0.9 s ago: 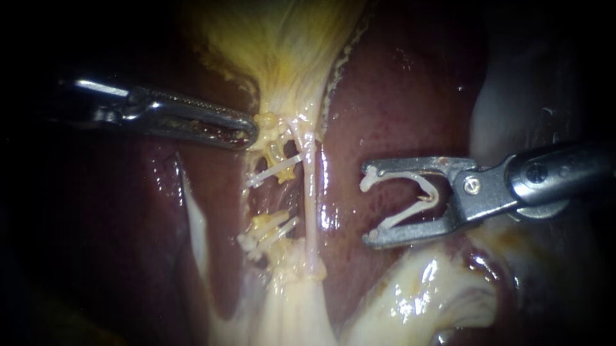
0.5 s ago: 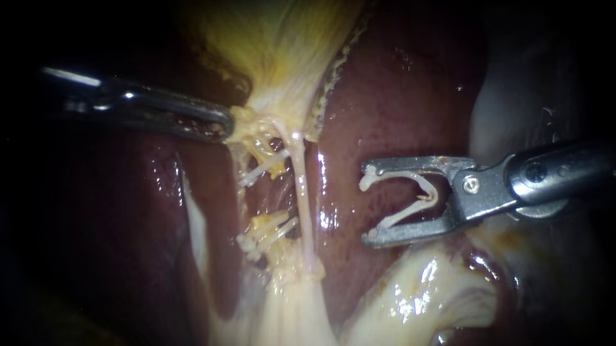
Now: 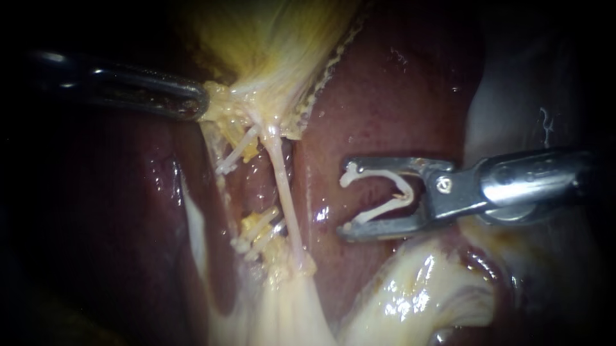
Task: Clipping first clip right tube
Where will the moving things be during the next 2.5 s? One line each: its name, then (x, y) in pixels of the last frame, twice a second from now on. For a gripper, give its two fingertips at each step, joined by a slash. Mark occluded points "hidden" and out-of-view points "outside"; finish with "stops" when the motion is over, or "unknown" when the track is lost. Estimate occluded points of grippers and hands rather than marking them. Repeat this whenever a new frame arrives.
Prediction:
white surgical clip: (378, 196) (342, 207) (311, 221) (295, 239) (294, 260) (290, 263)
right gripper: (342, 164)/(341, 234) (314, 179)/(308, 243) (287, 197)/(278, 256) (269, 219)/(264, 279) (262, 246)/(264, 299) (255, 260)/(253, 289)

